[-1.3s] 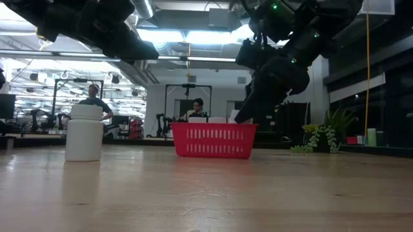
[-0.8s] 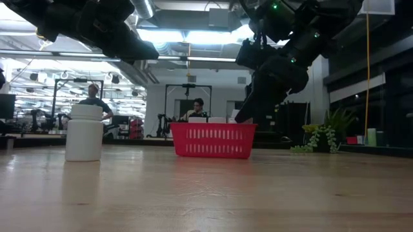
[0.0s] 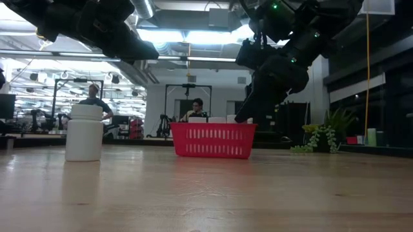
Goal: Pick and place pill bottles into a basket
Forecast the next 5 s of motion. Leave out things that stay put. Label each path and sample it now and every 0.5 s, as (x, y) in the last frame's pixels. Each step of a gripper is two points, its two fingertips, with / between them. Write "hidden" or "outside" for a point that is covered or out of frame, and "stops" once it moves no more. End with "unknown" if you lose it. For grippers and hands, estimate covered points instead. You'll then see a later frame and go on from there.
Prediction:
white pill bottle: (85, 133) (85, 133) (85, 133) (85, 133) (85, 133) (85, 133) (85, 133) (84, 133) (84, 133) (84, 132) (97, 124)
robot's left gripper: (157, 56)/(157, 56) (157, 56)/(157, 56) (157, 56)/(157, 56) (159, 56)/(156, 54) (159, 58)/(149, 51) (119, 70)/(94, 56) (102, 84)/(81, 75) (96, 112)/(75, 108) (94, 123)/(72, 122) (99, 119)/(78, 118) (102, 114)/(87, 114)
robot's right gripper: (238, 121)/(235, 122) (238, 101)/(235, 104) (242, 64)/(240, 67) (248, 68)/(247, 68) (243, 67)/(243, 67) (256, 69)/(256, 69) (256, 70)/(256, 70) (258, 73)/(258, 73) (259, 75)/(259, 75) stops

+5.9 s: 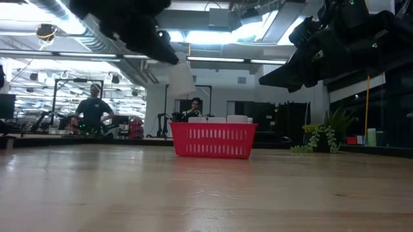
white pill bottle: (180, 75) (193, 90) (206, 106) (214, 118) (214, 126) (215, 135) stops
robot's left gripper: (181, 64)/(176, 62) (201, 80)/(197, 78) (216, 97)/(211, 97) (219, 104)/(214, 104) (218, 109)/(214, 109) (219, 123)/(213, 123) (222, 120)/(217, 120) (224, 112)/(219, 113) (196, 77)/(192, 75) (165, 69)/(165, 69) (162, 76)/(162, 76)
robot's right gripper: (260, 81)/(260, 81) (262, 86)/(262, 86) (263, 90)/(263, 90) (264, 91)/(264, 91) (264, 91)/(264, 91) (264, 92)/(264, 92) (264, 92)/(264, 92) (264, 92)/(264, 92) (265, 97)/(265, 97) (268, 109)/(268, 109) (264, 102)/(264, 102)

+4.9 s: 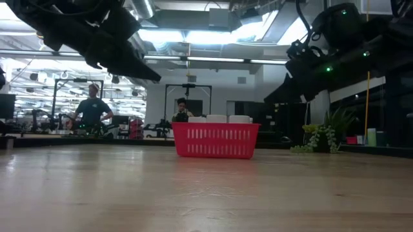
robot's left gripper: (160, 79)/(160, 79) (164, 70)/(164, 70) stops
robot's right gripper: (264, 102)/(264, 102) (264, 101)/(264, 101) (265, 103)/(265, 103) (265, 103)/(265, 103) (262, 98)/(264, 99) (254, 96)/(262, 100) (237, 104)/(246, 106) (232, 106)/(241, 110) (233, 100)/(243, 104) (232, 119)/(243, 122) (230, 125)/(241, 127)

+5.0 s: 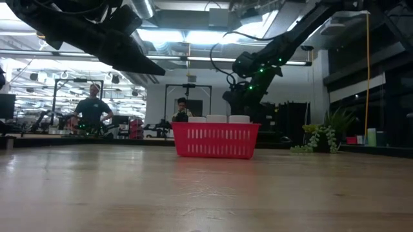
white pill bottle: hidden hidden hidden hidden hidden hidden hidden (220, 120) (211, 109) (208, 101) (208, 84)
robot's right gripper: (230, 125)/(241, 127) (231, 126)/(241, 128) (230, 131)/(240, 132) (231, 131)/(240, 132) (231, 130)/(239, 131) (231, 130)/(237, 130) (231, 130)/(236, 131) (222, 118)/(225, 119) (208, 102)/(210, 104) (209, 83)/(210, 86) (218, 56)/(218, 61)

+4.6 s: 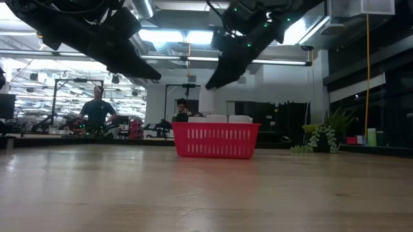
white pill bottle: (207, 99) (209, 81) (210, 62) (202, 58) (195, 74) (192, 91) (193, 96) (191, 112) (190, 121) (191, 127) (193, 131)
robot's right gripper: (207, 85)/(208, 87) (222, 51)/(221, 57) (223, 38)/(221, 47) (202, 36)/(203, 45) (197, 57)/(199, 62) (193, 76)/(194, 78) (193, 80)/(195, 82) (191, 91)/(192, 92) (189, 100)/(191, 100) (189, 110)/(191, 110) (190, 118)/(191, 117)

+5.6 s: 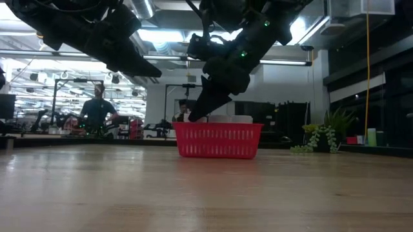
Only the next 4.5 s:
robot's left gripper: (161, 75)/(160, 74) (161, 75)/(160, 74) (161, 75)/(160, 74) (153, 64)/(153, 64) (131, 47)/(131, 47) (120, 52)/(120, 52) (119, 51)/(119, 51) (120, 59)/(120, 59) stops
robot's right gripper: (192, 120)/(194, 118) (191, 115)/(193, 113) (199, 81)/(199, 79) (234, 63)/(235, 63) (261, 63)/(261, 63) (282, 49)/(282, 49) (302, 51)/(302, 51) (307, 57)/(307, 57) (309, 59)/(308, 59) (309, 61)/(308, 62)

